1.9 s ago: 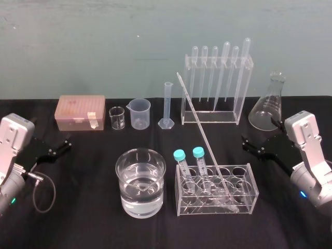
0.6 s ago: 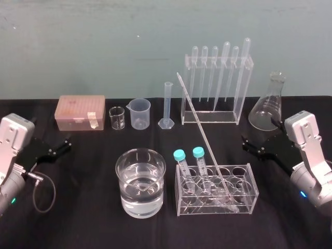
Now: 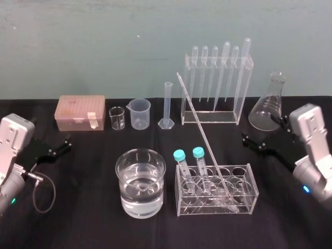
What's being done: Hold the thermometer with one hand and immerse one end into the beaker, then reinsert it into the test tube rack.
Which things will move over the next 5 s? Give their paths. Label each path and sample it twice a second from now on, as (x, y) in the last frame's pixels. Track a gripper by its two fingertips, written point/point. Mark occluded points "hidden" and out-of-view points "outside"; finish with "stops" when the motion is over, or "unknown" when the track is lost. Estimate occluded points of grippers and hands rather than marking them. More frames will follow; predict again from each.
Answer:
glass thermometer with red tip: (204, 137) (204, 137) (204, 137) (204, 137) (204, 137) (204, 137) (204, 137) (205, 133) (211, 112) (215, 91) (161, 72)
robot's right gripper: (238, 129)/(266, 114) (220, 116)/(242, 103) (190, 115)/(209, 99) (168, 113)/(187, 96) (166, 114)/(184, 97) (169, 110)/(180, 99) (176, 106)/(178, 103) (177, 105)/(178, 103) (191, 80)/(192, 79) (215, 49)/(216, 48) outside

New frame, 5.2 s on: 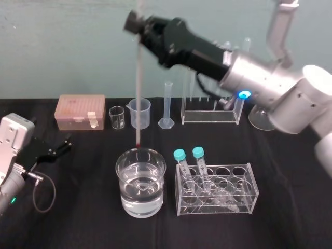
glass thermometer with red tip: (139, 64) (126, 118) (132, 139) (132, 142) stops
robot's right gripper: (120, 20)/(121, 19) (103, 91)/(104, 89) (108, 109)/(109, 107) (108, 113)/(109, 111) (109, 113)/(110, 111) stops

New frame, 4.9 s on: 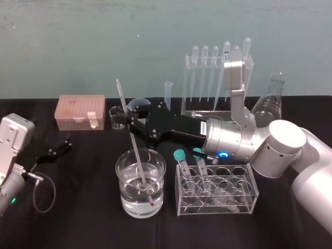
glass thermometer with red tip: (134, 143) (134, 143) (133, 143) (133, 144) (133, 140) (147, 71) (181, 56) (228, 76) (233, 98) (224, 107) (220, 117)
robot's right gripper: (111, 115)/(112, 113) (110, 115)/(111, 113) (110, 117)/(111, 114) (110, 118)/(111, 115) (110, 112)/(111, 110) (116, 32)/(116, 30) outside (226, 38)/(227, 37) (220, 67)/(221, 65) (211, 73)/(213, 72) (206, 86)/(208, 84)

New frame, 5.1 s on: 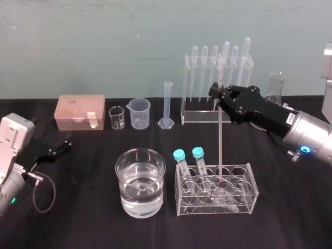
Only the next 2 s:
glass thermometer with red tip: (220, 119) (218, 130) (214, 131) (210, 133) (205, 135)
robot's right gripper: (206, 88)/(207, 86) (202, 99)/(204, 97) (201, 99)/(204, 96) (196, 102)/(206, 90) (218, 90)/(242, 77)

